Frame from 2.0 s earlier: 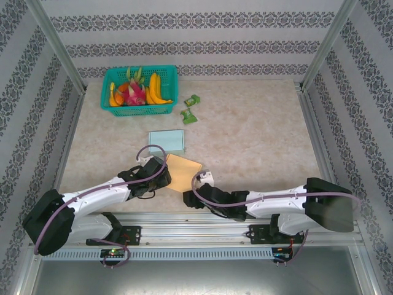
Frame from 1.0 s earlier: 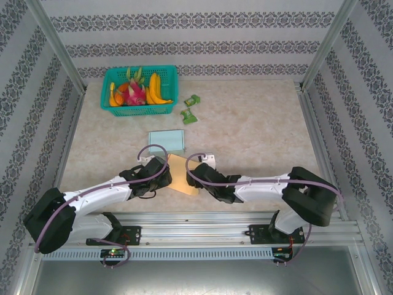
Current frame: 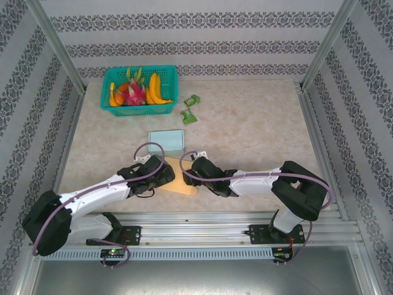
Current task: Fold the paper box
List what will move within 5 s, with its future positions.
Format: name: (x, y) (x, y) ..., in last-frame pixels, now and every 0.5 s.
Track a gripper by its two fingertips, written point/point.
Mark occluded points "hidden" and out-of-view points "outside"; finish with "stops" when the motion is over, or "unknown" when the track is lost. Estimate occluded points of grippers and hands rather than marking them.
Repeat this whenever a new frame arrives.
robot's left gripper: (149, 182)/(169, 174) (157, 180)/(174, 174) (158, 179)/(174, 173) stops
robot's right gripper: (186, 174)/(198, 171) (187, 173)/(198, 170) (187, 174)/(199, 170) (188, 181)/(199, 177) (187, 189)/(197, 185) (186, 190)/(196, 187) (186, 189)/(194, 186) (184, 189)/(195, 186) (185, 189)/(194, 187) (186, 188)/(195, 185) (187, 186)/(195, 182)

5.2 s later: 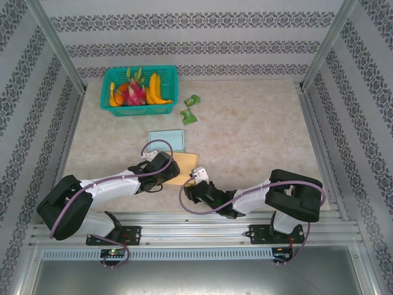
orange paper box: (180, 169) (180, 167) (181, 164) (183, 162) (184, 163) (184, 163) (184, 164) (185, 164) (188, 165) stops
robot's left gripper: (159, 176)/(174, 169) (160, 175)/(175, 168) (162, 173)/(176, 167) (169, 179)/(186, 175) (164, 173)/(183, 169) (164, 156)/(182, 155) (170, 153)/(186, 153) (179, 152)/(193, 152) (184, 153)/(198, 153) (177, 155)/(194, 153) (172, 169)/(189, 166)
robot's right gripper: (187, 185)/(195, 181) (189, 182)/(198, 178) (191, 178)/(200, 173) (199, 167)/(208, 165) (208, 167)/(214, 167) (211, 168)/(211, 168) (207, 166)/(207, 166) (206, 162)/(206, 162) (205, 161)/(205, 161) (211, 164)/(211, 164) (206, 182)/(206, 182)

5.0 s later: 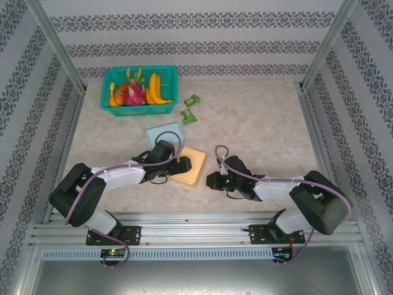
orange paper box: (189, 167) (188, 167) (187, 166) (189, 166) (191, 167) (193, 167) (203, 171) (205, 170) (206, 167) (214, 150) (215, 138)
robot's left gripper: (172, 169)/(188, 165) (174, 174)/(192, 171) (176, 175)/(194, 171) (175, 174)/(194, 170) (175, 156)/(194, 153) (182, 156)/(200, 153) (195, 150)/(214, 149) (177, 177)/(196, 173) (188, 173)/(203, 169) (199, 151)/(214, 148) (199, 133)/(213, 129)
robot's right gripper: (206, 181)/(206, 181) (199, 187)/(199, 187) (197, 185)/(197, 185) (203, 180)/(203, 180) (216, 159)/(216, 159) (219, 158)/(219, 158) (239, 153)/(249, 154) (220, 156)/(231, 155) (215, 160)/(223, 160) (226, 149)/(233, 149) (225, 131)/(232, 132)

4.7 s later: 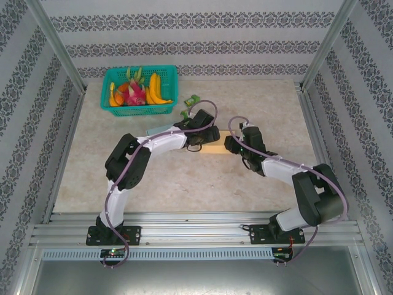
robot's left gripper: (201, 139)/(215, 136) (197, 134)/(213, 131) (193, 137)/(211, 133) (187, 139)/(205, 135) (177, 130)/(197, 126) (113, 135)/(139, 131) (94, 159)/(115, 150) (104, 147)/(125, 141) (113, 138)/(134, 136) stops
robot's right gripper: (227, 140)/(234, 141) (223, 130)/(231, 131) (222, 135)/(231, 137) (225, 131)/(234, 133) (248, 124)/(263, 127) (263, 145)/(286, 149) (261, 142)/(282, 145) (254, 144)/(274, 144) (255, 129)/(276, 130) (254, 132)/(275, 133) (254, 132)/(275, 133)

